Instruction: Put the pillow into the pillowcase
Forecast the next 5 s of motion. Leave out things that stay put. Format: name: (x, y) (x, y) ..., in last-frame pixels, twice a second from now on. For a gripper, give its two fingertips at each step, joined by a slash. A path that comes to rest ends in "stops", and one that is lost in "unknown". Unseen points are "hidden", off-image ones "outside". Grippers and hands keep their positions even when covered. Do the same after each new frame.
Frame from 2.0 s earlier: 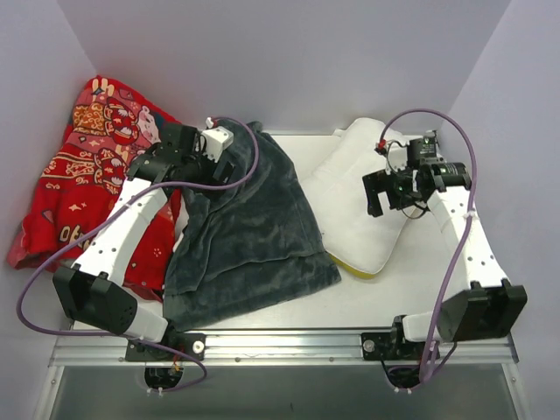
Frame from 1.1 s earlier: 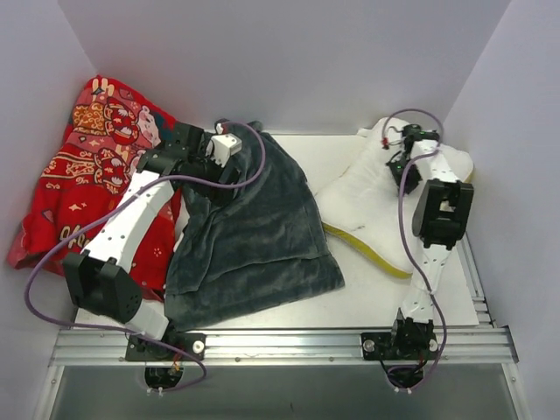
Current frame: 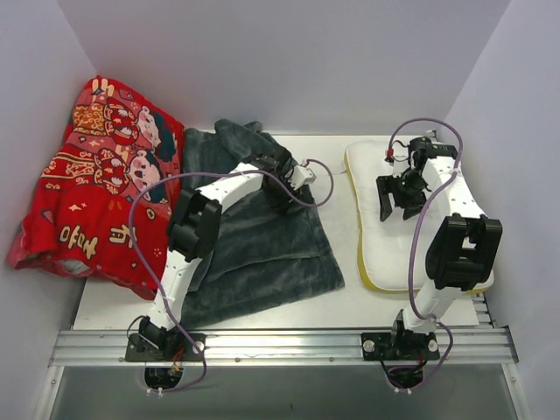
dark grey plush pillowcase: (245, 232) (264, 208) (264, 208) (263, 210) (256, 222) (255, 224) (254, 224) (247, 210) stops
robot's left gripper: (278, 205)/(284, 214) (291, 168)/(300, 173) (222, 131)/(236, 137) (232, 182)/(234, 184) (192, 222)/(197, 223) (241, 174)/(247, 178) (242, 177)/(246, 178) (214, 165)/(233, 168) (218, 159)/(239, 164) (213, 178)/(233, 182) (206, 177)/(226, 179)
robot's right gripper: (382, 219)/(403, 218) (374, 226)/(392, 226) (319, 224)/(327, 222) (329, 217)/(335, 216) (326, 196)/(333, 195) (322, 207)/(331, 206) (308, 210)/(316, 209) (330, 183)/(355, 176) (399, 164)/(429, 171) (386, 181)/(407, 186) (394, 182)/(396, 182)

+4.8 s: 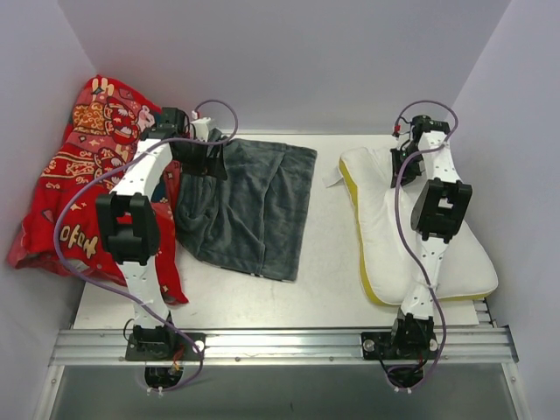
white pillow with yellow edge: (414, 228) (396, 212) (396, 218) (400, 208) (400, 224) (402, 237) (400, 255) (400, 257) (400, 255) (397, 257) (372, 264)
dark grey plush pillowcase: (245, 207) (245, 207) (245, 207) (246, 207) (244, 227) (243, 229) (243, 229) (244, 226) (247, 220) (248, 219) (241, 215)
robot's left gripper: (206, 176)/(227, 179) (207, 176)/(228, 178) (249, 188)/(267, 193) (261, 201)/(268, 205) (256, 235)/(267, 244) (261, 231)/(264, 233) (275, 194)/(279, 196) (257, 231)/(268, 239) (268, 217)/(279, 224) (271, 220)/(271, 220) (265, 196)/(265, 196)
robot's right gripper: (393, 189)/(395, 189) (372, 172)/(374, 170) (363, 207)/(365, 206) (374, 197)/(376, 196) (372, 217)/(374, 216) (373, 230)/(376, 229) (366, 241)/(368, 240) (359, 242)/(361, 241) (364, 231)/(366, 230) (363, 236)/(365, 234) (331, 255)/(332, 253)

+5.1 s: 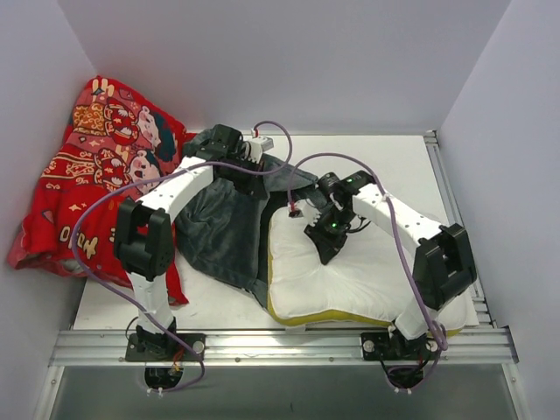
white pillow with yellow edge: (364, 267) (353, 248) (356, 233) (354, 222) (349, 223) (346, 225) (346, 226) (345, 227) (345, 227) stops
dark grey plush pillowcase: (238, 213) (236, 212) (238, 208) (240, 204) (238, 199) stops
robot's left gripper: (267, 197)/(267, 197) (264, 209)/(264, 209) (257, 215)/(257, 215) (249, 226)/(253, 231) (255, 242)/(253, 255) (253, 248)/(249, 261) (259, 237)/(255, 248) (259, 239)/(255, 250) (254, 246)/(252, 251) (261, 239)/(257, 247) (270, 232)/(264, 242)
robot's right gripper: (323, 262)/(325, 260) (314, 218)/(316, 216) (317, 220)/(319, 219) (313, 209)/(316, 210) (311, 209)/(313, 210) (309, 210)/(311, 210) (309, 209)/(311, 210) (310, 207)/(312, 208) (311, 203)/(313, 204) stops

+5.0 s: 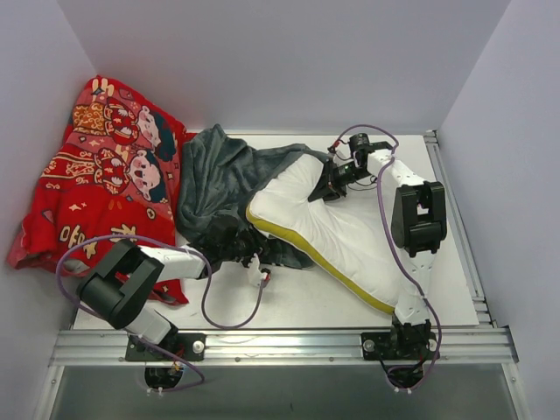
white pillow with yellow edge: (342, 230) (343, 231) (344, 233) (339, 237) (338, 238) (338, 238) (337, 238) (339, 241) (345, 246) (345, 248) (335, 254)
dark grey plush pillowcase: (236, 197) (236, 197) (236, 196) (233, 200) (233, 205) (233, 205) (233, 205) (235, 207) (238, 210) (237, 211) (232, 216)
robot's left gripper: (271, 232)/(265, 242) (270, 235)/(270, 235) (259, 244)/(259, 244) (263, 246)/(263, 248) (245, 201)/(252, 217) (229, 223)/(239, 229) (248, 220)/(248, 220) (270, 238)/(270, 238) (273, 173)/(284, 183) (283, 175)/(293, 180) (288, 173)/(295, 176)
robot's right gripper: (309, 200)/(311, 201) (310, 202)/(312, 203) (305, 214)/(308, 214) (300, 220)/(302, 219) (299, 221)/(302, 221) (299, 221)/(302, 221) (299, 221)/(302, 221) (297, 222)/(300, 223) (328, 191)/(347, 194) (331, 202)/(342, 203) (321, 208)/(323, 208)

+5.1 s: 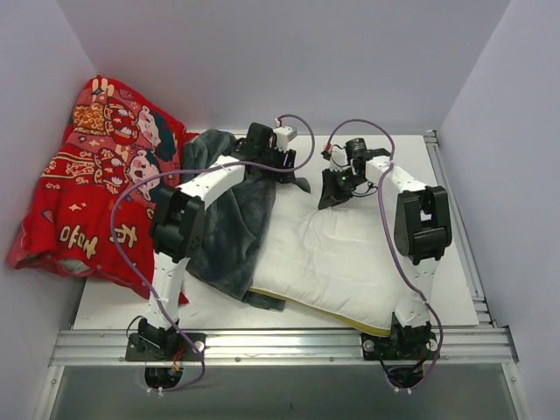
dark grey plush pillowcase: (231, 217) (231, 217) (231, 217) (238, 217) (242, 213) (242, 210) (241, 205) (241, 205) (241, 205) (242, 207) (240, 214)
robot's left gripper: (283, 175)/(294, 180) (259, 165)/(274, 173) (280, 177)/(280, 177) (318, 192)/(318, 192) (253, 141)/(268, 147) (202, 189)/(219, 204) (220, 271)/(218, 301) (262, 273)/(252, 294) (287, 277)/(287, 277) (295, 284)/(291, 295) (264, 230)/(272, 246)
robot's right gripper: (320, 209)/(322, 208) (319, 210)/(321, 209) (317, 210)/(319, 210) (314, 208)/(316, 207) (326, 192)/(348, 190) (289, 287)/(302, 258) (293, 257)/(295, 255) (291, 259)/(293, 257) (289, 252)/(291, 250) (274, 256)/(280, 253) (315, 213)/(334, 211)

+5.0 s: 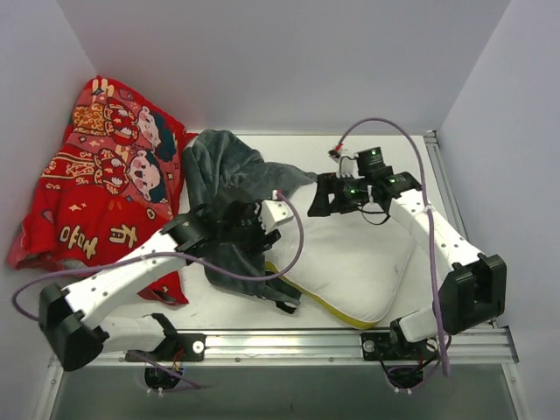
white pillow with yellow edge: (331, 249) (329, 254) (325, 268) (321, 271) (319, 272) (320, 270) (327, 261) (328, 258) (331, 249) (337, 224) (337, 224)
dark grey plush pillowcase: (240, 214) (243, 222) (246, 242) (242, 251) (242, 252) (248, 249) (259, 242) (253, 240) (252, 230) (261, 198) (267, 194)
robot's left gripper: (264, 230)/(271, 246) (269, 233)/(269, 233) (319, 270)/(319, 270) (287, 194)/(300, 212) (276, 201)/(287, 208) (325, 205)/(325, 205) (338, 174)/(342, 177) (267, 178)/(279, 194) (242, 246)/(252, 253) (246, 184)/(257, 196) (260, 243)/(257, 272)
robot's right gripper: (309, 214)/(327, 211) (359, 233)/(381, 238) (355, 240)/(357, 241) (357, 222)/(379, 227) (359, 224)/(381, 233) (352, 228)/(353, 230) (371, 208)/(375, 211) (337, 233)/(359, 220) (328, 273)/(345, 257) (325, 241)/(347, 227) (323, 264)/(330, 256)

